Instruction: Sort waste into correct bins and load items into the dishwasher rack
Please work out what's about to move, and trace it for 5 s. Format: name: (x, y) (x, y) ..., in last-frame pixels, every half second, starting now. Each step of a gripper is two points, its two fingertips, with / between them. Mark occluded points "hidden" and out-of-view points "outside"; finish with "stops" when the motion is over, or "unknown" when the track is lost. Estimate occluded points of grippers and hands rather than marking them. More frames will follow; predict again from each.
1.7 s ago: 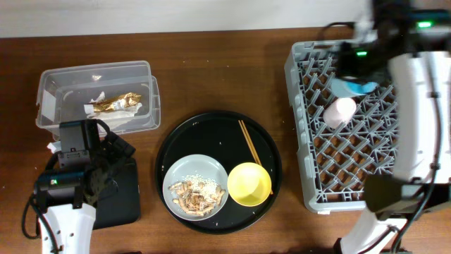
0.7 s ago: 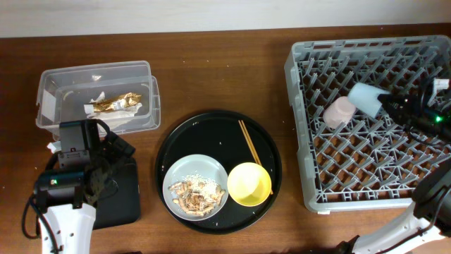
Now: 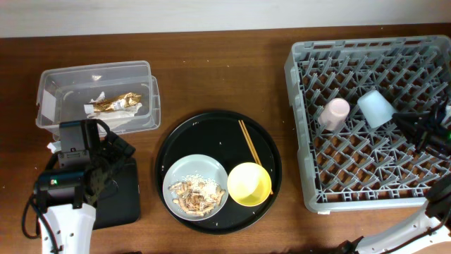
light blue cup: (376, 109) (376, 116) (376, 123) (376, 126) stops
yellow bowl: (249, 184) (249, 184) (249, 184) (249, 184) (249, 184) (249, 181) (253, 181) (281, 156) (319, 120) (397, 106) (426, 93)
wooden chopstick: (257, 157) (257, 157) (257, 157) (257, 157) (257, 157) (257, 157) hidden hidden (250, 146) stops
robot's right gripper: (393, 115)/(393, 115) (403, 116)/(403, 120) (381, 115)/(392, 126) (280, 161)/(294, 156) (227, 166)/(241, 164) (225, 169)/(238, 169) (233, 175)/(239, 175) (234, 175)/(234, 175) (281, 114)/(281, 114) (415, 94)/(415, 94) (421, 78)/(421, 78)

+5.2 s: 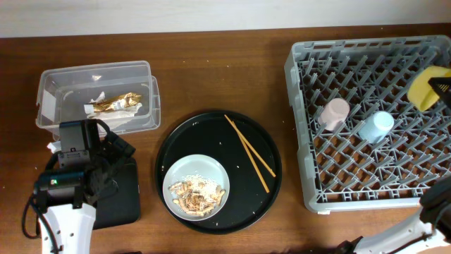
yellow bowl: (428, 88) (426, 100) (423, 111) (423, 119) (426, 123) (427, 125) (427, 126) (426, 129) stops
robot's right gripper: (429, 80)/(429, 80) (418, 89)/(418, 89) (427, 103)/(427, 107) outside outside (440, 98)/(440, 98) (440, 108)/(440, 108) (441, 132)/(442, 132) (425, 84)/(426, 85) (283, 116)/(303, 108) (257, 141)/(269, 134)

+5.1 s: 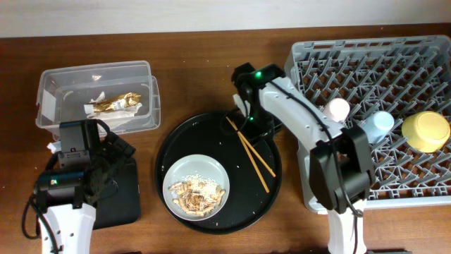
wooden chopstick: (250, 146) (250, 146) (250, 146) (255, 139) (272, 126) (292, 112) (308, 104) hidden (308, 108) stops
wooden chopstick: (250, 157) (250, 157) (250, 157) (252, 158) (252, 158) (252, 158) (252, 158) (252, 158) (252, 158) (253, 159) (266, 154)
grey plate with food scraps: (196, 187) (196, 187) (196, 187) (195, 186) (195, 186) (195, 186) (195, 186) (195, 186) (195, 186) (194, 185) (191, 178)
robot's right gripper: (253, 144)/(266, 137) (257, 156)/(266, 150) (254, 155)/(263, 151) (262, 156)/(263, 155) (294, 100)/(294, 100) (311, 96)/(314, 95) (307, 108)/(318, 108) (262, 124)/(275, 121) (244, 155)/(254, 152) (252, 160)/(255, 160) (255, 155)/(256, 155)

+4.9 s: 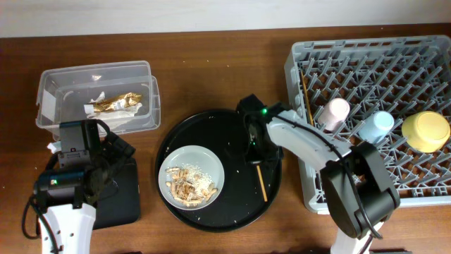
wooden chopstick: (257, 162) (299, 120) (319, 99) (310, 107) stops
robot's right gripper: (257, 163)/(257, 163) (299, 100)/(299, 100) (319, 92)/(323, 92) (316, 110)/(324, 111) (332, 159)/(356, 161) (331, 157)/(371, 167) (379, 153)/(415, 179) (362, 161)/(396, 182) (358, 162)/(393, 178) (376, 127)/(415, 145) (410, 131)/outside

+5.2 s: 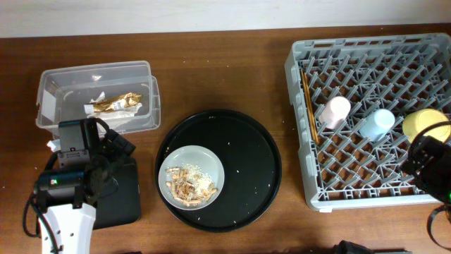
robot's left gripper: (98, 176)/(122, 144) (98, 177)/(123, 145) (98, 178)/(123, 146) (98, 180)/(123, 148) (102, 181)/(127, 149) (147, 160)/(184, 149) (193, 161)/(231, 159) (201, 173)/(236, 165) (212, 169)/(238, 162) (212, 174)/(233, 169) (213, 173)/(231, 169)
robot's right gripper: (419, 140)/outside (415, 130)/outside (419, 136)/outside (409, 138)/outside stops

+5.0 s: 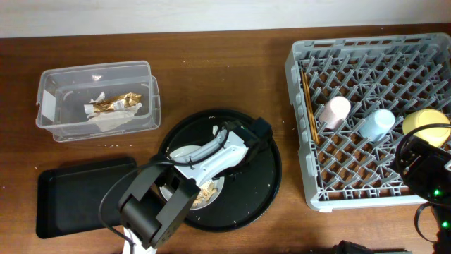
grey plate with food scraps: (191, 178) (188, 177) (184, 176) (180, 175) (181, 175) (181, 179) (174, 180) (153, 175) (127, 170) (114, 170) (106, 169)
round black tray: (218, 170) (216, 171) (214, 172) (211, 174) stops
robot's left gripper: (213, 173)/(231, 169) (214, 174)/(230, 170) (213, 175)/(225, 172) (209, 180)/(219, 177) (209, 180)/(216, 179) (211, 180)/(211, 180) (204, 177)/(204, 177) (184, 167)/(184, 167) (153, 153)/(153, 153) (141, 153)/(141, 153) (136, 145)/(136, 145)

